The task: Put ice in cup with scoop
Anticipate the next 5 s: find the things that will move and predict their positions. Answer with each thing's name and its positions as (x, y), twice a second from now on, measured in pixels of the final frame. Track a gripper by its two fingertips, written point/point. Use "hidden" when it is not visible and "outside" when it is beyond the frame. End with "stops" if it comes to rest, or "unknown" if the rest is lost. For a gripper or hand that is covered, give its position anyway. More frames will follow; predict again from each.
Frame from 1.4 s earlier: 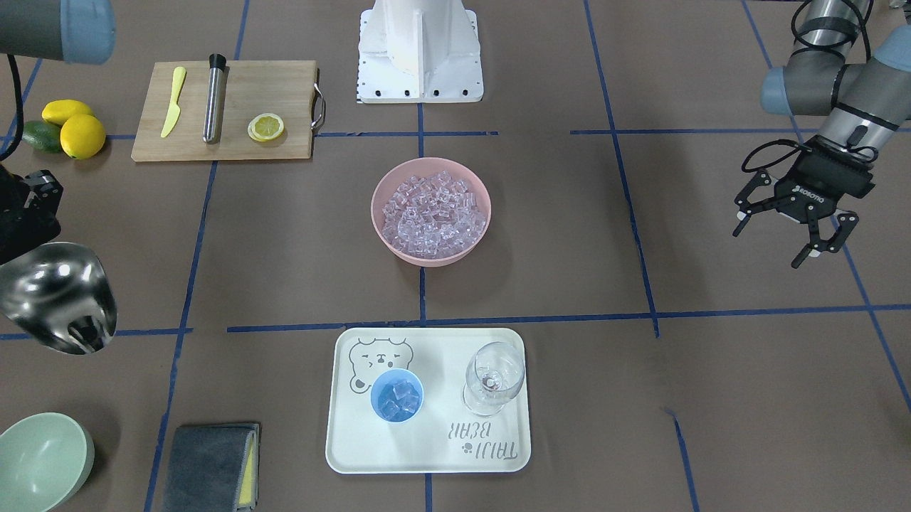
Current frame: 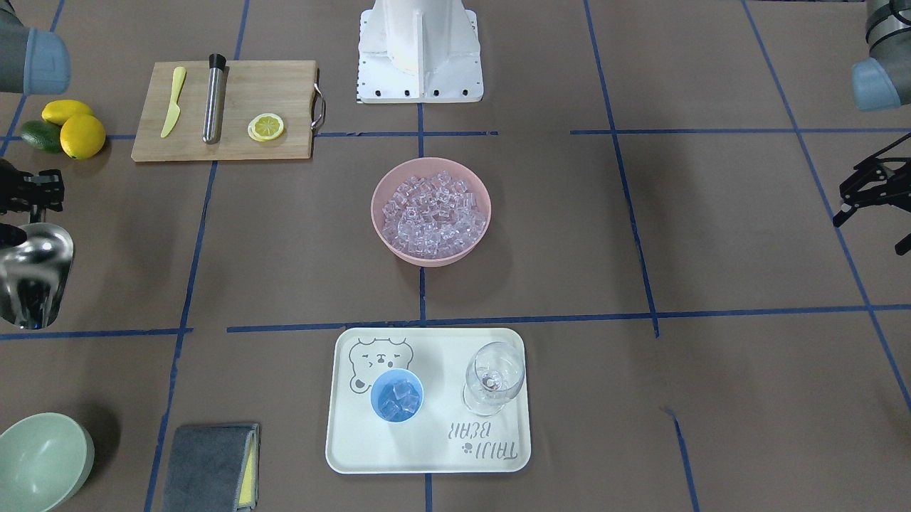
metal ice scoop: (34, 270) (45, 263) (56, 255) (65, 256) (75, 260) (85, 263) stops
robot's left gripper: (896, 250)/(838, 224) (896, 249)/(838, 223) (897, 250)/(839, 223) (897, 250)/(839, 223) (898, 250)/(839, 223) (902, 250)/(843, 224) (906, 249)/(847, 226) outside/(865, 223) outside outside outside
robot's right gripper: (77, 200)/(64, 203) (101, 199)/(89, 201) (99, 202)/(87, 203) (107, 204)/(95, 204) (117, 204)/(87, 204) (117, 194)/(64, 195) (25, 199)/outside outside outside outside outside

